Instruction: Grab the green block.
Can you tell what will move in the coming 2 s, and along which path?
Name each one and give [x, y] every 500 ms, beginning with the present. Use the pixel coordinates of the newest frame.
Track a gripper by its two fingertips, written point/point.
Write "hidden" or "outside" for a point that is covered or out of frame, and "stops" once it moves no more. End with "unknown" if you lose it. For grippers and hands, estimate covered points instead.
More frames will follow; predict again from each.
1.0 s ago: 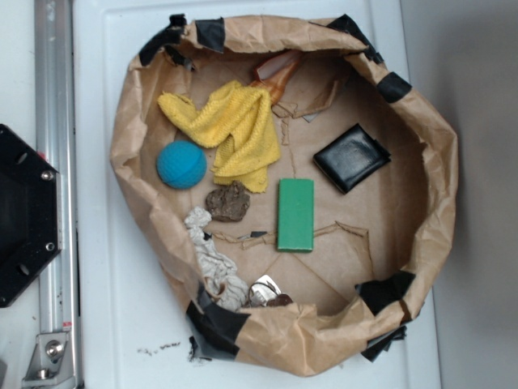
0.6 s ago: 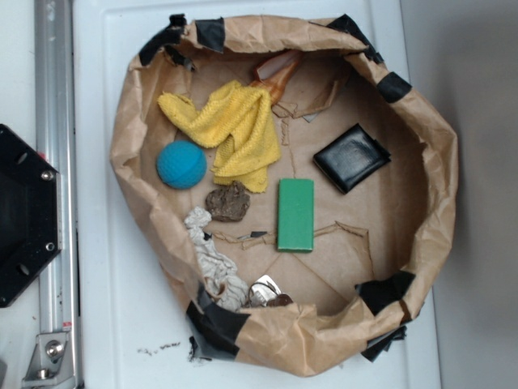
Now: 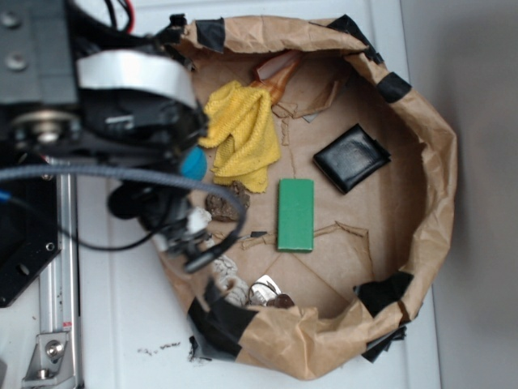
green block: [295, 216] [295, 216] [295, 216] [299, 212] [305, 205]
black robot gripper: [105, 146]/[150, 194] [219, 141]/[270, 185] [251, 180]/[306, 220] [269, 192]/[316, 219] [284, 197]/[325, 214]

